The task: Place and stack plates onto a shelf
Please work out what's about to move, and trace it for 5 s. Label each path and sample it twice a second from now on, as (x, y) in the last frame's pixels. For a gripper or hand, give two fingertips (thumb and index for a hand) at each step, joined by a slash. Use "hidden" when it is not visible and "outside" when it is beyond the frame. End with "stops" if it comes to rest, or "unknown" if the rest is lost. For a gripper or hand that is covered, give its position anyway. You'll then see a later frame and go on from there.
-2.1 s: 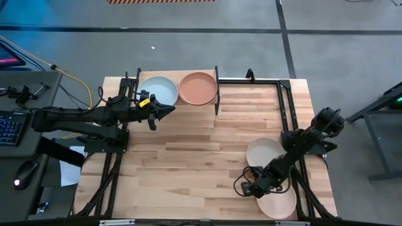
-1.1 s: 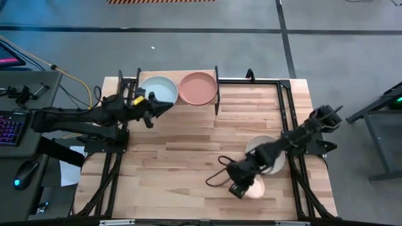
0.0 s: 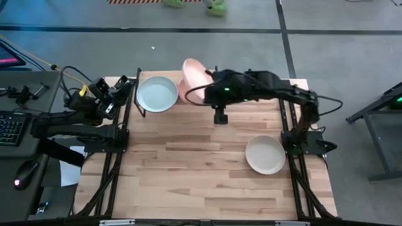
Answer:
light pink plate: (197, 78) (196, 82) (195, 83) (196, 84) (197, 83) (197, 84) (197, 86) stops
robot's left gripper: (132, 83)/(132, 83) (132, 82)/(132, 82) (133, 82)/(133, 82) (133, 82)/(133, 83) (133, 82)/(133, 82) (133, 82)/(133, 82) (133, 82)/(133, 82) (135, 83)/(135, 83) (140, 86)/(140, 86) (165, 102)/(165, 102) (168, 109)/(168, 109)
robot's right gripper: (204, 103)/(204, 103) (205, 97)/(205, 97) (205, 97)/(205, 97) (204, 99)/(204, 99) (207, 100)/(207, 100) (207, 101)/(207, 100) (208, 100)/(208, 95) (217, 110)/(217, 104) (234, 115)/(236, 109) (237, 113)/(239, 109) (237, 114)/(239, 109)

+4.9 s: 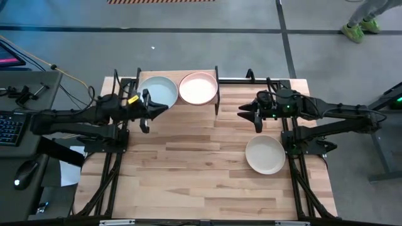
beige plate: (265, 154) (265, 154) (265, 154) (265, 154) (265, 154) (265, 154) (265, 155) (262, 158) (247, 164) (193, 137) (163, 96)
robot's left gripper: (168, 107)/(168, 107) (169, 112)/(169, 112) (169, 111)/(169, 111) (169, 111)/(169, 111) (169, 111)/(169, 111) (169, 110)/(169, 110) (171, 111)/(171, 111) (170, 110)/(170, 110) (146, 98)/(146, 98) (140, 89)/(140, 89) (129, 86)/(129, 86)
robot's right gripper: (237, 114)/(239, 109) (238, 114)/(238, 112) (242, 118)/(242, 117) (255, 134)/(255, 130) (262, 142)/(262, 137) (258, 140)/(258, 134) (259, 142)/(259, 136) (260, 140)/(260, 140) (252, 145)/(252, 145) (206, 119)/(206, 119) (179, 81)/(179, 81)

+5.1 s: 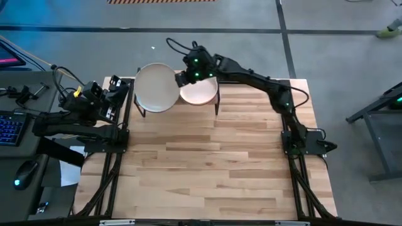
robot's left gripper: (129, 86)/(129, 86) (130, 87)/(130, 87) (132, 87)/(132, 87) (132, 87)/(132, 87) (140, 91)/(140, 91) (151, 96)/(151, 96) (172, 109)/(172, 109) (173, 109)/(173, 109) (172, 111)/(172, 111) (171, 119)/(171, 119) (158, 119)/(158, 119)
robot's right gripper: (177, 81)/(177, 81) (175, 82)/(175, 82) (172, 86)/(176, 85) (172, 86)/(175, 83) (196, 95)/(197, 89) (218, 106)/(219, 99) (234, 112)/(234, 105) (233, 115)/(233, 107) (235, 115)/(235, 114) (241, 116)/(241, 116) (241, 116)/(241, 116)

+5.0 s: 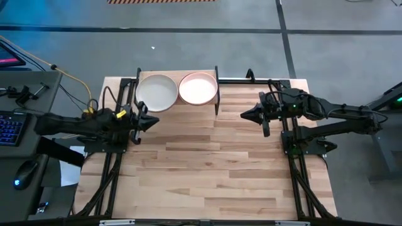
robot's left gripper: (159, 119)/(159, 119) (157, 122)/(157, 122) (157, 121)/(157, 121) (157, 121)/(157, 121) (158, 123)/(158, 123) (155, 122)/(155, 122) (158, 128)/(158, 128) stops
robot's right gripper: (241, 116)/(241, 116) (241, 117)/(241, 117) (246, 124)/(246, 124) (253, 128)/(253, 128) (254, 129)/(254, 129) (250, 132)/(250, 132) stops

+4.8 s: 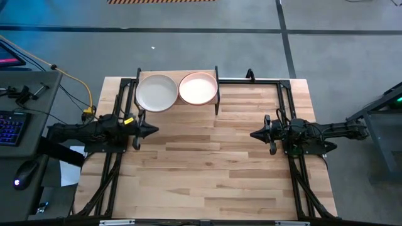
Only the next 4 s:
human hand: outside outside outside outside (0, 193)/(9, 182) (0, 183)/(13, 170) (6, 176)/(20, 162) (9, 176)/(24, 162) (10, 176)/(24, 163)

